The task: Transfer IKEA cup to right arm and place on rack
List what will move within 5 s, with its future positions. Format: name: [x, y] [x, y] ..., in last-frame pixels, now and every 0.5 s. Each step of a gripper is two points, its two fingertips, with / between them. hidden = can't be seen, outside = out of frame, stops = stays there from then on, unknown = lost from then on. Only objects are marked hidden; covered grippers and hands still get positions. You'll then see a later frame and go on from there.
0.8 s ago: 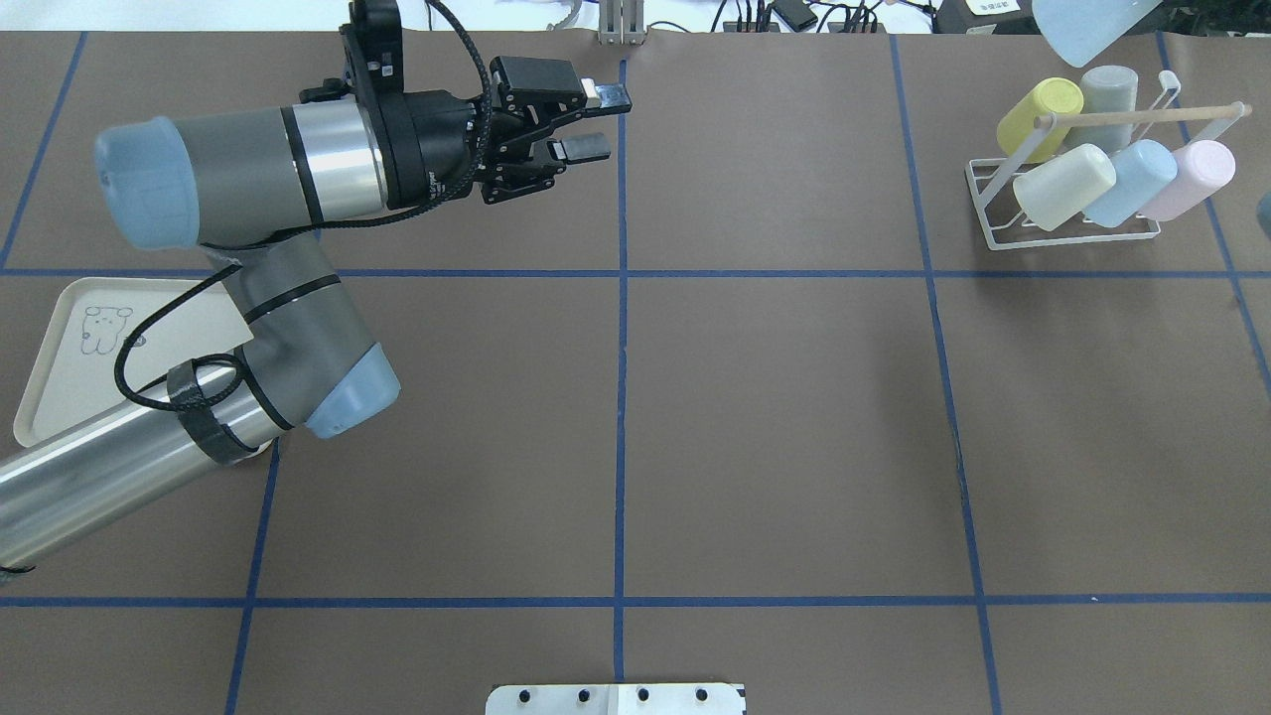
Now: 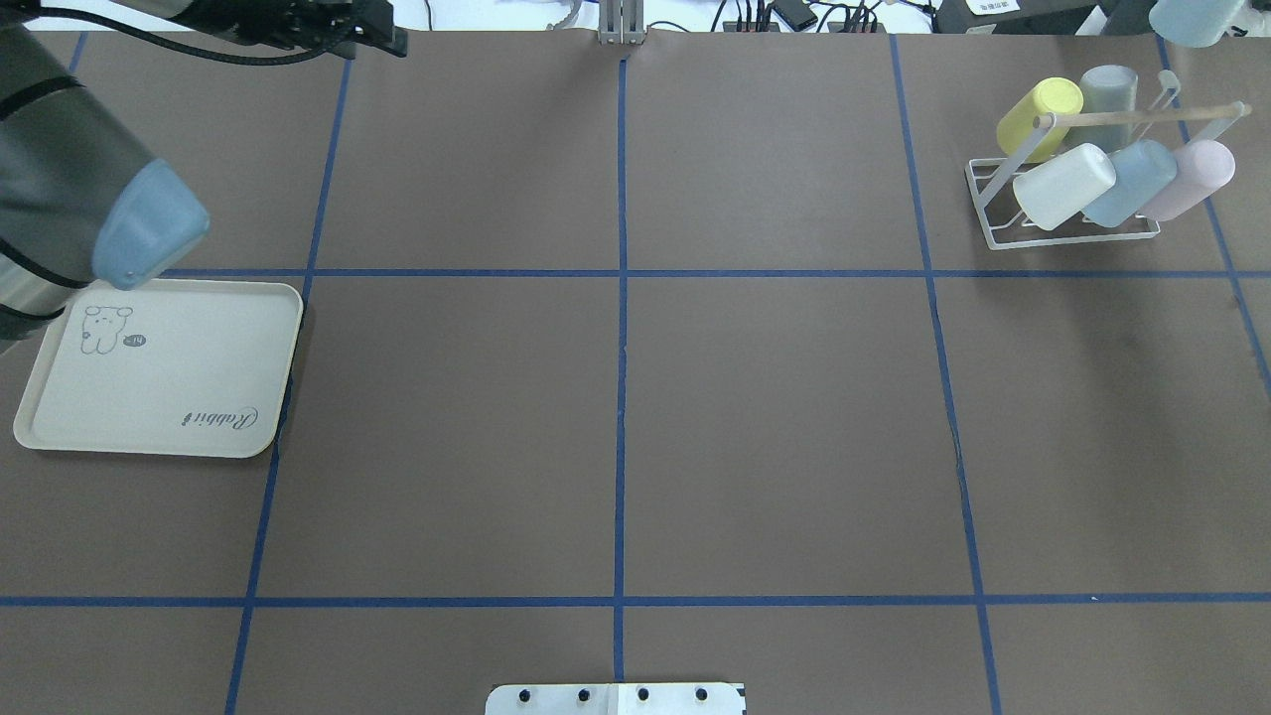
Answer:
light blue cup: [1198, 14] [1207, 28] [1203, 45] [1195, 67] [1182, 83] [1155, 100] stops
robot's left gripper: [359, 53]/[405, 50] [256, 77]/[308, 86] [252, 80]/[303, 89] [252, 79]/[304, 89] [252, 78]/[304, 88] [252, 77]/[305, 86] [206, 58]/[260, 72] [13, 55]/[68, 85] outside outside outside
robot's right gripper: outside outside [1195, 3]/[1248, 9] [1188, 24]/[1241, 29] [1174, 43]/[1226, 48] [1151, 51]/[1224, 56] [1156, 46]/[1228, 52] [1251, 116]/outside outside outside outside

